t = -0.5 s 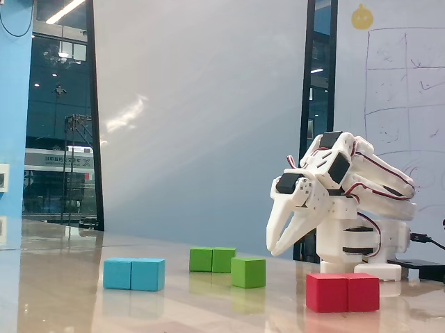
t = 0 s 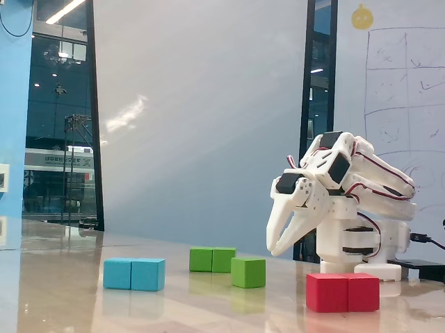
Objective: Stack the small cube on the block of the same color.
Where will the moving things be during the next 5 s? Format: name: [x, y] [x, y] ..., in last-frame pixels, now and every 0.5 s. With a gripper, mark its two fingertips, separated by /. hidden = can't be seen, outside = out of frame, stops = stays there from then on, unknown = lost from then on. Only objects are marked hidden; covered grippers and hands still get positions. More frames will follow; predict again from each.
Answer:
gripper: [274, 253]/[274, 253] [274, 253]/[274, 253] [274, 253]/[274, 253] [274, 253]/[274, 253] [270, 236]/[270, 236] [253, 228]/[253, 228] [265, 245]/[265, 245] [268, 252]/[238, 252] [250, 262]/[215, 264] [253, 270]/[218, 275] [252, 271]/[234, 274]

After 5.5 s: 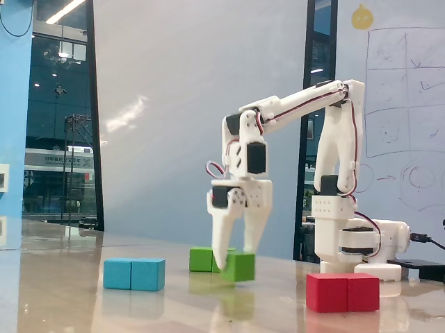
small green cube: [238, 266] [211, 237] [206, 236] [202, 236] [201, 236] [205, 237] [206, 237] stops
gripper: [246, 268]/[228, 270] [219, 239]/[198, 238] [202, 229]/[183, 226] [209, 235]/[191, 233] [208, 238]/[190, 237] [217, 238]/[198, 239] [216, 238]/[197, 239] [217, 241]/[192, 243] [227, 240]/[201, 245] [229, 245]/[203, 250] [240, 253]/[218, 243]

